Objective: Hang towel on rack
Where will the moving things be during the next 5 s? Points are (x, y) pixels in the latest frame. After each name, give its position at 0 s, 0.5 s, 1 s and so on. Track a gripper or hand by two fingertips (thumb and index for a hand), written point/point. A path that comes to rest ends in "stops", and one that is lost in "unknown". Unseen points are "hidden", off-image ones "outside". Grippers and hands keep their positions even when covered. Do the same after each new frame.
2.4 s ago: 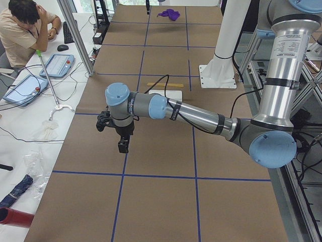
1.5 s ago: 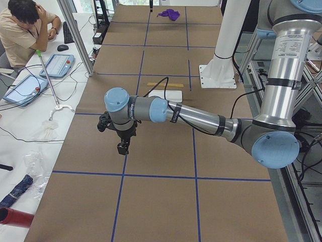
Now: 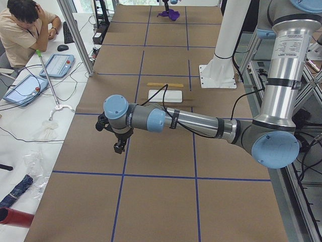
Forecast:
purple towel: (170, 14) (165, 15) (160, 16) (154, 18) (151, 31) (149, 45) (153, 56) (157, 64) (159, 67) stops
left gripper: (118, 153)/(120, 150) (117, 148)/(120, 145) (117, 142)/(119, 140) (117, 137)/(119, 134) (122, 103)/(124, 101) (128, 74)/(130, 72) (136, 63)/(138, 61) (143, 55)/(145, 53) (149, 54)/(151, 52) (153, 53)/(154, 51) (155, 53)/(157, 52)
right gripper: (168, 14)/(168, 12) (162, 11)/(162, 10) (157, 8)/(157, 7) (152, 6)/(152, 5) (147, 16)/(148, 15) (146, 27)/(146, 26) (152, 37)/(152, 36) (156, 45)/(157, 44) (159, 47)/(159, 46) stops

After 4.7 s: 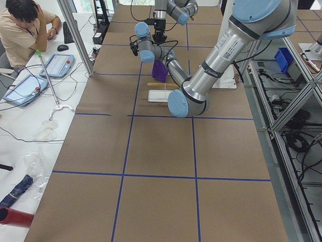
purple towel: (159, 67) (159, 67) (159, 69) (158, 72) (157, 80) (157, 84) (157, 88) (157, 90) stops
left gripper: (154, 53)/(156, 51) (156, 54)/(157, 52) (156, 57)/(157, 56) (154, 61)/(155, 60) (150, 78)/(151, 77) (149, 89)/(150, 88) (150, 98)/(151, 97) (149, 110)/(150, 109) (145, 128)/(146, 126) (138, 145)/(140, 143) (129, 162)/(131, 159)
right gripper: (159, 47)/(159, 46) (159, 47)/(159, 46) (158, 44)/(160, 45) (158, 40)/(162, 42) (153, 33)/(158, 36) (152, 31)/(156, 35) (152, 31)/(156, 35) (152, 29)/(155, 32) (152, 24)/(153, 26) (153, 18)/(153, 20) (155, 10)/(155, 12)
hand on the left: (37, 14)/(35, 7) (37, 14)/(35, 7) (37, 14)/(35, 7) (37, 14)/(35, 7) (37, 14)/(35, 7) (36, 13)/(34, 6) (36, 13)/(34, 6) (36, 13)/(35, 6) (38, 12)/(39, 6) stops

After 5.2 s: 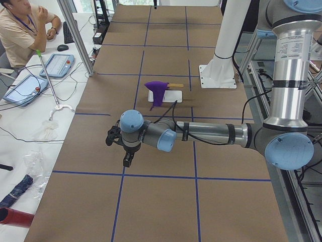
left gripper: (126, 167)/(128, 164) (135, 169)/(137, 166) (139, 170)/(141, 167) (132, 170)/(134, 168) (127, 170)/(129, 168) (127, 170)/(129, 167) (126, 169)/(128, 166) (124, 169)/(126, 166) (121, 170)/(123, 168) (117, 171)/(120, 169) (116, 170)/(119, 168)
hand on the left: (36, 13)/(39, 7) (35, 12)/(38, 7) (34, 12)/(38, 7) (34, 12)/(37, 8) (35, 15)/(39, 11) (41, 22)/(45, 20) (46, 29)/(51, 28) (50, 33)/(55, 34) (50, 34)/(54, 33) (49, 34)/(54, 33) (44, 39)/(48, 39)

